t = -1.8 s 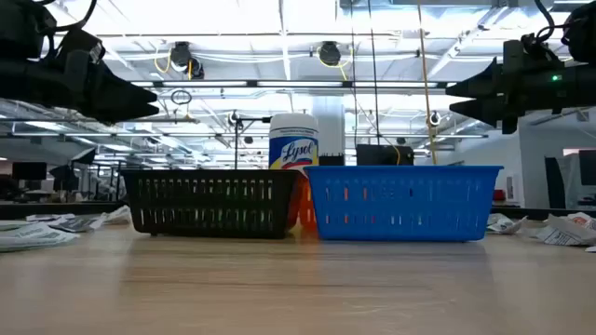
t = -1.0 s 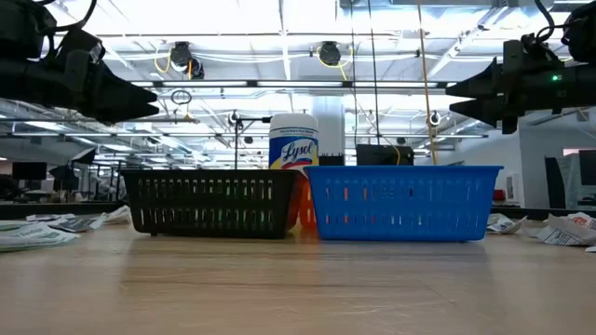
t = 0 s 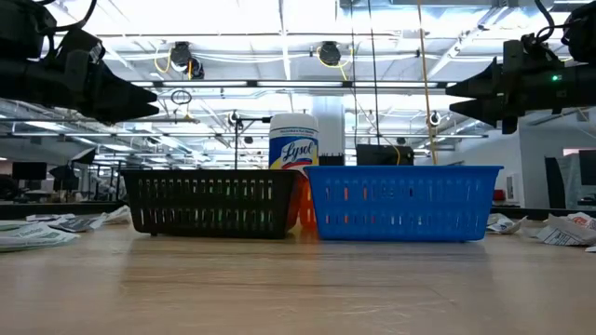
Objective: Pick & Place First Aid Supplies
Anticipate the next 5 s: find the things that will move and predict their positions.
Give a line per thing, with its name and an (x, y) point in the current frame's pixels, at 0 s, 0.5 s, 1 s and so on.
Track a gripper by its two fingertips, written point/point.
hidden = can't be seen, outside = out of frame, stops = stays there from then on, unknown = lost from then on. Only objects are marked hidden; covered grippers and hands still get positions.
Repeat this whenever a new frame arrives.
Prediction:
robot's left gripper: (160, 111)/(159, 98) (160, 111)/(159, 98) (161, 93)/(159, 81) (156, 56)/(153, 35) (152, 45)/(149, 22) (154, 55)/(154, 32) (139, 61)/(149, 24) (99, 69)/(118, 33) (98, 78)/(135, 63) (96, 86)/(140, 79) (77, 130)/(126, 133)

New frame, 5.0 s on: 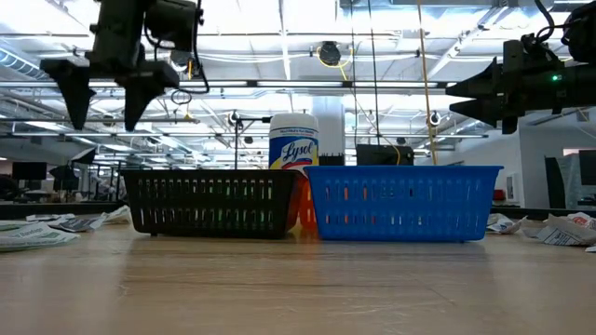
flat white first aid packet: (112, 218) (112, 218) (112, 218) (112, 218) (112, 218) (101, 205) (99, 188) (146, 167) (194, 146) hidden hidden
robot's left gripper: (77, 130)/(126, 133) (87, 165)/(135, 174) (105, 193)/(155, 198) (98, 216)/(151, 219) (97, 220)/(144, 223) (110, 222)/(120, 223) (105, 192)/(105, 192) (124, 158)/(124, 158) (197, 153)/(197, 153) (244, 162)/(244, 162) (260, 194)/(260, 194)

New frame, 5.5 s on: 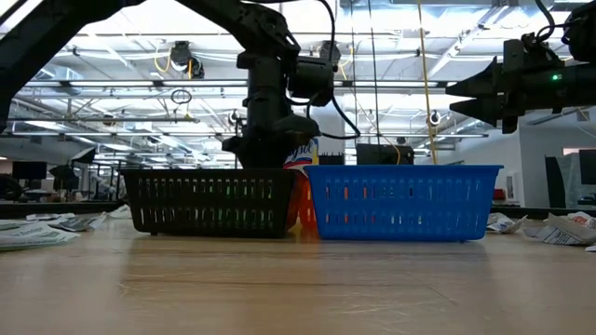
small crumpled white packet: (128, 214) (128, 214) (128, 214) (128, 214) (128, 214) (128, 214) (125, 208) (126, 191) (162, 167) (198, 143) hidden
robot's left gripper: (254, 194)/(266, 193) (247, 173)/(268, 170) (208, 169)/(225, 165) (148, 176)/(156, 175) (138, 194)/(147, 194) (134, 215)/(142, 218) (133, 221)/(134, 221) (130, 189)/(130, 189) (145, 152)/(145, 152) (203, 143)/(203, 143) (239, 150)/(239, 150)

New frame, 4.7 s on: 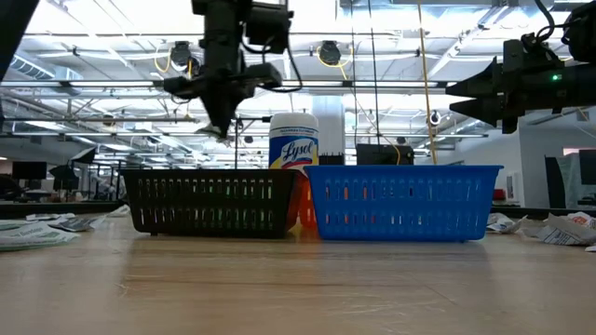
robot's left gripper: (220, 138)/(220, 138) (246, 165)/(246, 165) (249, 194)/(249, 194) (239, 192)/(261, 194) (238, 174)/(266, 173) (239, 158)/(260, 156) (180, 163)/(202, 162) (112, 174)/(134, 175) (115, 198)/(138, 199) (113, 212)/(132, 215) (127, 214)/(128, 215)

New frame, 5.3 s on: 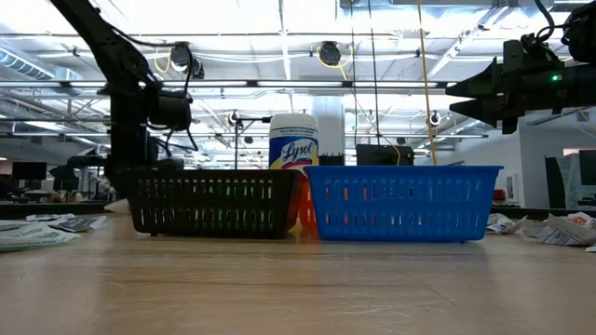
square off-white packet: (120, 207) (119, 167) (124, 136) (194, 128) hidden hidden hidden hidden hidden hidden hidden
robot's left gripper: (130, 211)/(130, 211) (128, 169)/(128, 169) (135, 151)/(135, 151) (203, 146)/(203, 146) (242, 147)/(242, 147) (252, 190)/(252, 190) (246, 189)/(260, 190) (241, 167)/(255, 164) (230, 140)/(230, 134) (213, 151)/(218, 148) (201, 157)/(205, 154)

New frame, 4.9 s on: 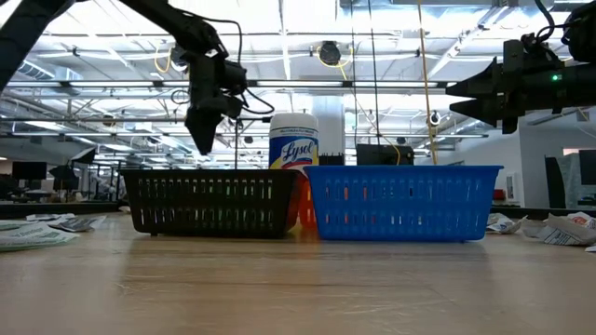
thin white bandage packet: hidden hidden hidden hidden hidden hidden (205, 152) (219, 141) (223, 134) hidden hidden
robot's left gripper: (202, 156)/(207, 154) (202, 175)/(208, 173) (198, 210)/(205, 209) (202, 215)/(208, 215) (203, 213)/(204, 213) (197, 170)/(197, 170) (201, 155)/(201, 155) (215, 145)/(215, 145) (217, 139)/(217, 139) (228, 144)/(228, 144) (249, 186)/(249, 186)

